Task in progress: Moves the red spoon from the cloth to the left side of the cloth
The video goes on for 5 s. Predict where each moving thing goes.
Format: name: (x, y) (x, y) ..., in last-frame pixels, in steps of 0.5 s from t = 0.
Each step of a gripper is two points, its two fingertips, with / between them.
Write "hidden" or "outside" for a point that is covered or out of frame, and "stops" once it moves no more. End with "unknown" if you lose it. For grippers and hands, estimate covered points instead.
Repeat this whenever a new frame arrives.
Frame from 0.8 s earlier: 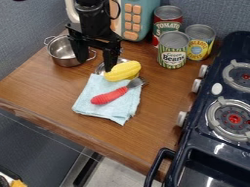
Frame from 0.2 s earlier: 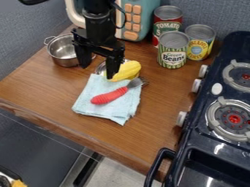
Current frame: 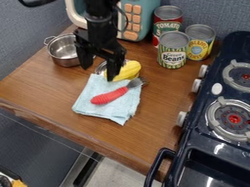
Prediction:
red-handled fork: (118, 91) (118, 91) (118, 91) (118, 92) (118, 91) (116, 82) (111, 61) (104, 62) (93, 63) (80, 65) (79, 68)
black robot gripper: (86, 69)/(111, 80) (87, 80)/(111, 92) (86, 93)/(109, 105) (88, 101)/(106, 111) (91, 103)/(105, 111) (90, 96)/(105, 103) (84, 81)/(98, 85) (78, 81)/(93, 85) (69, 82)/(85, 85) (59, 84)/(75, 86) (58, 87)/(74, 89)

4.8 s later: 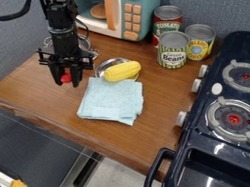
red-handled fork: (80, 66) (78, 71) (74, 75) (65, 77) (59, 77) (60, 71) (61, 66) (55, 73) (50, 81) (50, 85) (54, 86)
small steel pot: (69, 50) (69, 50) (69, 50) (69, 50) (70, 48) (70, 45) (70, 42) stops
black robot gripper: (59, 85)/(75, 87) (56, 91)/(72, 93) (51, 96)/(68, 98) (43, 99)/(60, 100) (38, 99)/(55, 99) (40, 93)/(57, 93) (43, 87)/(59, 87) (36, 94)/(52, 94) (29, 102)/(45, 102) (28, 105)/(47, 106) (32, 106)/(53, 107)

